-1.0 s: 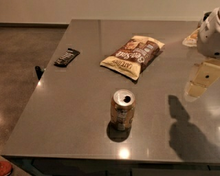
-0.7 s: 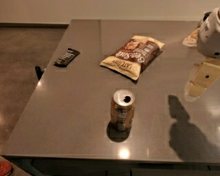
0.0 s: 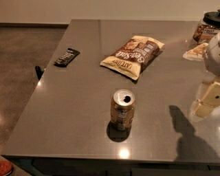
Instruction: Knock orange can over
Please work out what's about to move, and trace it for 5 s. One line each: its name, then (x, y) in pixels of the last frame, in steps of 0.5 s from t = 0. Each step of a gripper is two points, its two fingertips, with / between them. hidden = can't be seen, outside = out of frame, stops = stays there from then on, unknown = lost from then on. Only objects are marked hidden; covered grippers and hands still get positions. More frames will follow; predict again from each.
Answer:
orange can: (123, 110) (123, 110) (123, 110) (123, 110) (123, 110) (125, 105) (128, 101) (132, 96) (140, 89) (143, 88) (144, 88)
robot gripper: (184, 56)/(194, 119) (170, 68)/(182, 136) (146, 75)/(160, 145) (129, 79)/(139, 146) (121, 80)/(128, 142) (122, 82)/(126, 129) (123, 83)/(123, 115) (125, 84)/(124, 105) (131, 81)/(131, 100) (135, 82)/(135, 101) (137, 83)/(138, 102)

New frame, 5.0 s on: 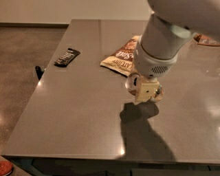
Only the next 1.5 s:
orange can: (144, 88) (146, 90) (147, 91) (147, 91)
robot gripper: (137, 83)/(138, 102) (140, 85)/(141, 103) (140, 87)/(141, 105) (140, 89)/(141, 107)

